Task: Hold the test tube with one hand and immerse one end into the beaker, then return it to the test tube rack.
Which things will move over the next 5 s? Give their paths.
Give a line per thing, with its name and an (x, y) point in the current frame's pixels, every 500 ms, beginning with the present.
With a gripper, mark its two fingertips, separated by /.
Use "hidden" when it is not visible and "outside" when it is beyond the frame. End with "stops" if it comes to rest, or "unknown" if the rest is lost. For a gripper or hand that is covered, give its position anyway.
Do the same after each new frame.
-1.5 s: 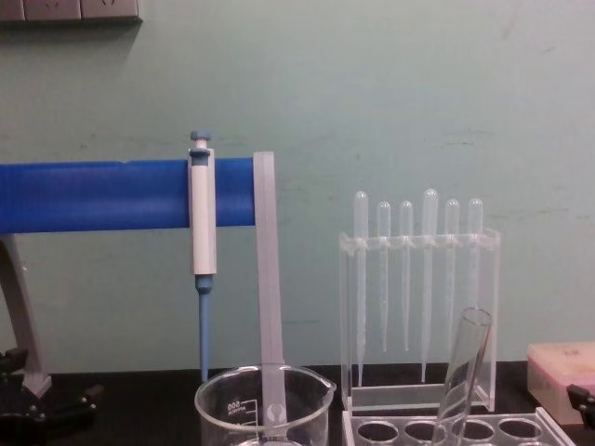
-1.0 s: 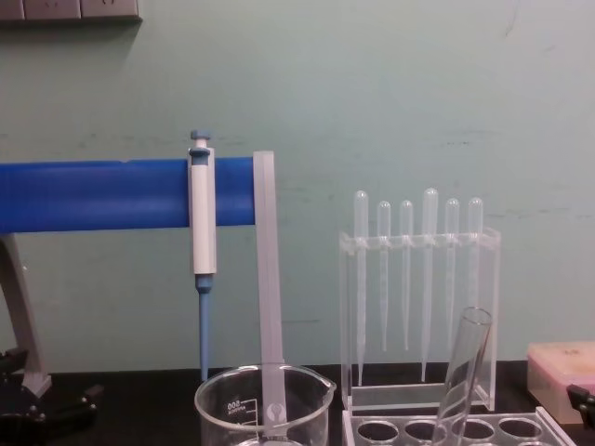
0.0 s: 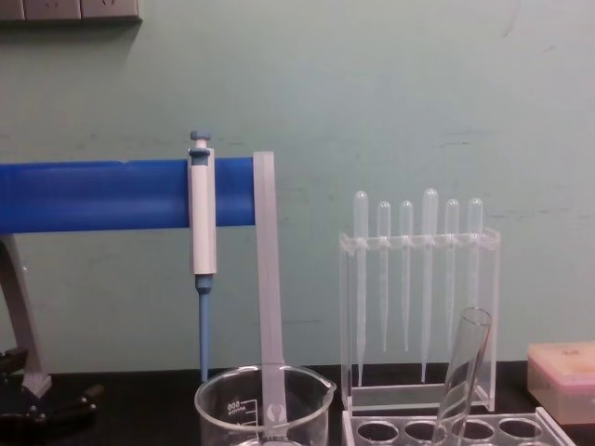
glass test tube: (454, 414) (454, 414) (454, 414) (454, 414) (454, 414) (454, 414) (454, 414) (458, 412) (458, 412) (456, 381) (453, 339)
robot's right gripper: outside outside (512, 433)/(547, 367) (456, 440)/(488, 373) (437, 423)/(470, 363) (416, 422)/(450, 365) (419, 411)/(443, 373) (432, 398)/(440, 384) (432, 398)/(440, 384) (430, 362)/(438, 349) (428, 315)/(435, 304)

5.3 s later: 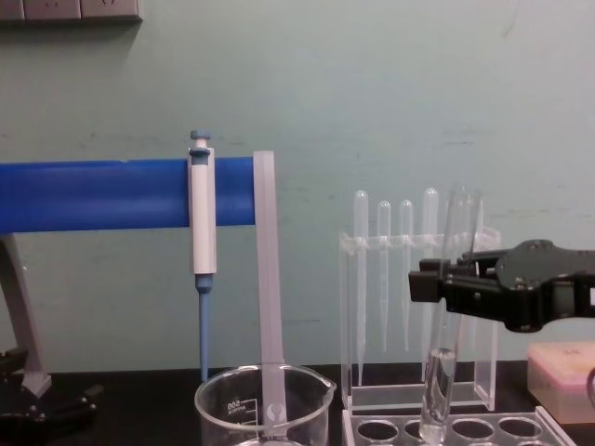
glass test tube: (448, 317) (443, 283) (395, 235) (341, 229) (285, 233) (269, 275) (269, 330) (269, 365) stops
robot's right gripper: (422, 292)/(430, 282) (416, 259)/(424, 249) (379, 211)/(388, 203) (290, 182)/(299, 176) (243, 201)/(253, 194) (244, 247)/(253, 239) (244, 311)/(253, 301) (241, 350)/(250, 339) stops

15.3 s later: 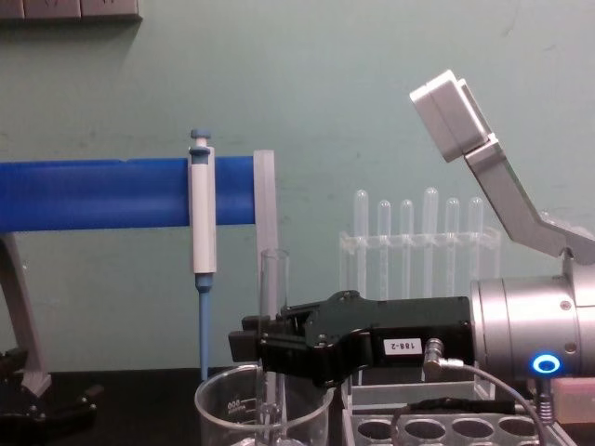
glass test tube: (271, 368) (271, 363) (259, 336) (287, 283) (315, 230) (386, 244) (449, 285) (464, 319) (455, 346) (445, 374) (444, 392)
robot's right gripper: (243, 351)/(253, 339) (244, 346)/(253, 335) (230, 313)/(239, 301) (241, 245)/(251, 236) (286, 206)/(296, 198) (351, 210)/(360, 200) (427, 264)/(435, 252) (441, 290)/(449, 279) (426, 295)/(434, 284) (418, 332)/(426, 320) (416, 382)/(424, 369)

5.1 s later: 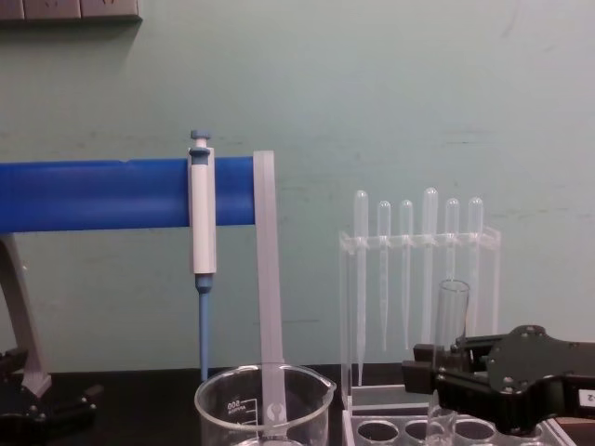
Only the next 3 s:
glass test tube: (444, 396) (448, 410) (447, 415) stops
robot's right gripper: (416, 382)/(424, 369) (411, 383)/(425, 362) (393, 343)/(425, 297) (423, 241)/(480, 192) (489, 297)/(565, 280) (454, 339)/(525, 327) (455, 338)/(527, 325)

